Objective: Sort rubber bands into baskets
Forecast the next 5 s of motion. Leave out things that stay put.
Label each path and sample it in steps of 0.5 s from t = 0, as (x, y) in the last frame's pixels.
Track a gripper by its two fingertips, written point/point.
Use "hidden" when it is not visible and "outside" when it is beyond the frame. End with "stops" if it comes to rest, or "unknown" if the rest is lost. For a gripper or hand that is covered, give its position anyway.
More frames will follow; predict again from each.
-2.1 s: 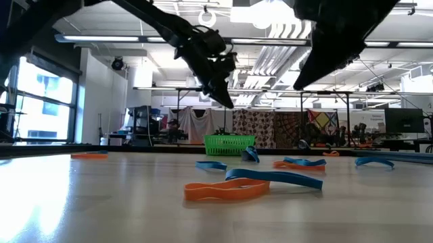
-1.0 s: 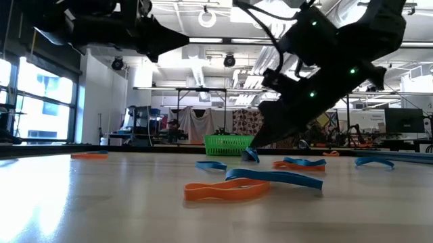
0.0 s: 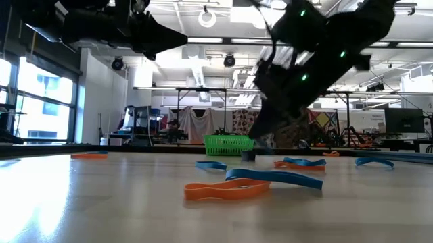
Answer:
robot's left gripper: (187, 40)/(187, 39) (187, 39)/(187, 39) (187, 39)/(187, 39) (187, 39)/(187, 38) (187, 39)/(187, 39) (186, 36)/(185, 36) (178, 44)/(178, 43) (178, 45)/(178, 45) stops
robot's right gripper: (249, 139)/(249, 139) (314, 84)/(314, 84) outside outside outside outside (326, 84)/(326, 84) (325, 120)/(326, 120) (317, 126)/(330, 128) (323, 140)/(337, 140) (318, 134)/(330, 131)

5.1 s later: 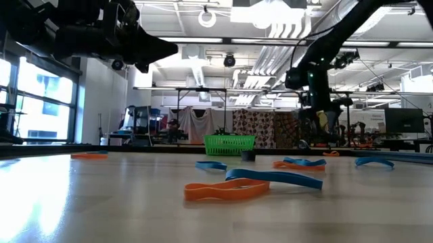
orange rubber band: (332, 154) (332, 154) (332, 154) (333, 154) (333, 154) (333, 154) (334, 154) (336, 154) (336, 154) (338, 155) (334, 140)
robot's right gripper: (319, 134)/(330, 131) (323, 148)/(334, 146) (329, 152)/(335, 150) (339, 154)/(340, 154) (336, 145)/(337, 145) (329, 149)/(337, 147) (334, 151)/(334, 151) (339, 145)/(339, 145) (330, 147)/(338, 145) (339, 156)/(344, 155) (337, 140)/(337, 140)

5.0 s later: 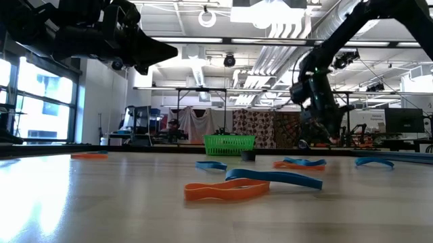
orange rubber band: (334, 140) (302, 101) (251, 69) (225, 40) (218, 29) (217, 23) (207, 25) (189, 25) (121, 19) (10, 15) hidden
robot's left gripper: (177, 52)/(177, 52) (177, 53)/(177, 52) (179, 46)/(179, 45) (189, 30)/(193, 30) (210, 28)/(216, 32) (211, 22)/(217, 25) (214, 23)/(214, 23) (204, 12)/(204, 12) (132, 6)/(132, 6) outside outside
robot's right gripper: (337, 140)/(337, 140) (306, 99)/(306, 99) (249, 72)/(249, 72) (222, 40)/(222, 40) (220, 30)/(220, 30) (219, 25)/(219, 25) (220, 30)/(221, 31) (228, 48)/(236, 51) (244, 54)/(245, 54) (245, 52)/(245, 52) (245, 50)/(245, 50)

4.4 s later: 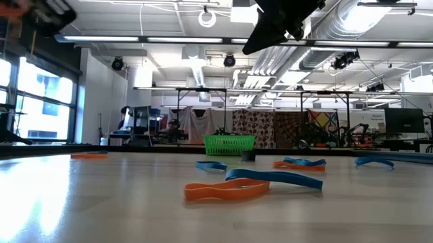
robot's left gripper: outside outside outside outside outside (4, 100)/outside (12, 115)/outside outside outside outside outside

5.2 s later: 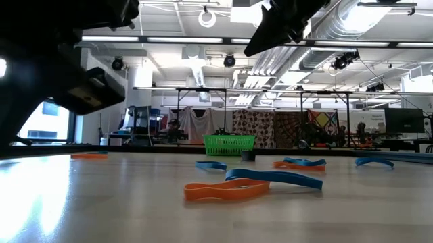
black rubber band: hidden hidden hidden hidden (47, 151) (137, 107) (204, 89) (216, 108) (220, 124) hidden hidden
robot's left gripper: outside (124, 89)/(124, 89) (67, 64)/(55, 57) outside outside (168, 93)/(168, 93) (208, 77)/(208, 77) (217, 107)/(217, 107) (219, 125)/(219, 125) (217, 126)/(219, 126) (230, 117)/(231, 117)
robot's right gripper: (246, 54)/(246, 54) (255, 54)/(255, 54) (267, 57)/(267, 57) (264, 55)/(264, 55) (264, 55)/(264, 55) (266, 56)/(266, 56) (263, 97)/(263, 97) (258, 97)/(258, 97) (258, 97)/(258, 97) (255, 95)/(255, 95) (260, 104)/(260, 104)

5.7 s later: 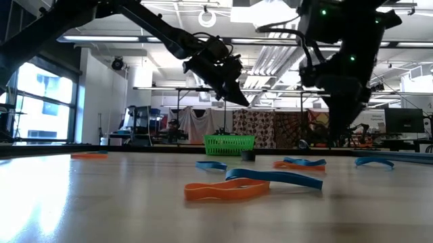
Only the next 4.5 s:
blue rubber band: (374, 162) (374, 162) (381, 136) hidden hidden hidden hidden hidden hidden hidden
robot's left gripper: (248, 104)/(248, 104) (250, 102)/(250, 102) (251, 100)/(251, 100) (262, 93)/(262, 93) (283, 78)/(283, 78) (295, 78)/(295, 78) (236, 63)/(236, 63) (191, 63)/(191, 63) (185, 63)/(185, 63) (168, 58)/(168, 58)
robot's right gripper: (330, 138)/(334, 137) (366, 166)/(368, 165) (369, 137)/(369, 137) outside outside outside outside outside outside/(431, 89) (280, 123)/(281, 125)

